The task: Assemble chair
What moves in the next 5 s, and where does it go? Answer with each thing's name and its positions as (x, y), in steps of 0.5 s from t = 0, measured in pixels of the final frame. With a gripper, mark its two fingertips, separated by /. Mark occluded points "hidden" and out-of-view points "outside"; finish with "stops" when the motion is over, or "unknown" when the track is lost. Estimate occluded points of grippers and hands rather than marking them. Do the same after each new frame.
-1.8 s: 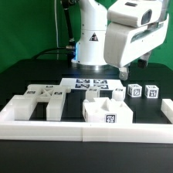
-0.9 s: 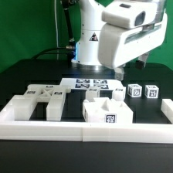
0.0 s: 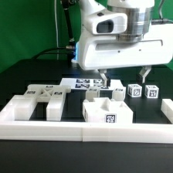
white chair seat: (108, 112) (108, 112) (108, 112) (108, 112) (106, 113) (105, 113) (107, 114) (122, 117) (137, 119) (147, 120) (148, 121)
gripper: (109, 85)/(137, 82) (109, 97)/(137, 95) (109, 100)/(137, 97) (111, 111)/(138, 107) (111, 113)/(133, 111) (122, 112)/(123, 112) (122, 112)/(123, 112) (142, 117)/(143, 117) (158, 119)/(159, 119) (167, 120)/(169, 120) (167, 120)/(169, 120)

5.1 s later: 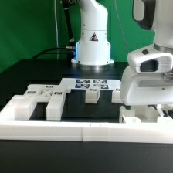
gripper: (167, 120)/(168, 120) (145, 115)/(169, 114) (131, 96)/(159, 95) (126, 92)/(155, 92) (112, 87)/(139, 88) (108, 87)/(134, 88) (107, 87)/(132, 89) (104, 89)/(129, 89) (105, 88)/(130, 88) (107, 92)/(131, 93) (108, 95)/(131, 96)

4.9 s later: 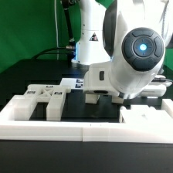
white chair leg: (119, 95) (118, 95) (121, 92) (123, 89) (126, 83) (131, 78) (137, 77) (144, 80) (152, 82) (161, 89) (167, 95)
gripper: (108, 95)/(132, 95) (113, 95)/(124, 96) (114, 94)/(124, 95) (118, 80)/(130, 80) (119, 82)/(131, 82) (126, 75)/(139, 75) (128, 75)/(141, 75) (137, 73)/(151, 72) (144, 75)/(160, 74) (148, 77)/(163, 76) (159, 87)/outside

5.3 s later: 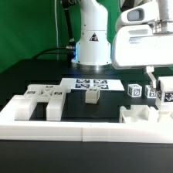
white chair seat: (148, 121) (147, 120) (148, 120) (151, 121) (151, 121) (151, 121) (151, 121) (151, 121) (150, 121) (149, 120) (153, 120)
white chair leg: (167, 98) (168, 102) (168, 106) (171, 107) (171, 107) (171, 107) (171, 107) (171, 107) (170, 107) (170, 107) (171, 108)
gripper: (160, 90)/outside (161, 94)/outside (161, 98)/outside (162, 99)/outside (155, 98)/outside (154, 89)/outside (152, 95)/outside (153, 97)/outside (162, 96)/outside (162, 95)/outside (166, 95)/outside

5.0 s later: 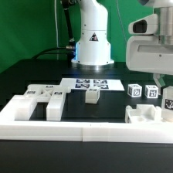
gripper: (166, 95)/outside (170, 95)/outside (162, 94)/outside (160, 96)/outside (162, 98)/outside (163, 98)/outside (170, 97)/outside (168, 97)/outside (169, 97)/outside (163, 96)/outside (160, 97)/outside

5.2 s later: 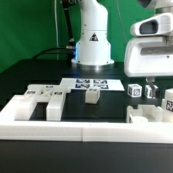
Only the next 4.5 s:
gripper: (160, 98)/outside (161, 99)/outside (167, 98)/outside (168, 98)/outside (167, 97)/outside (169, 97)/outside (162, 95)/outside (160, 97)/outside (161, 98)/outside (161, 99)/outside

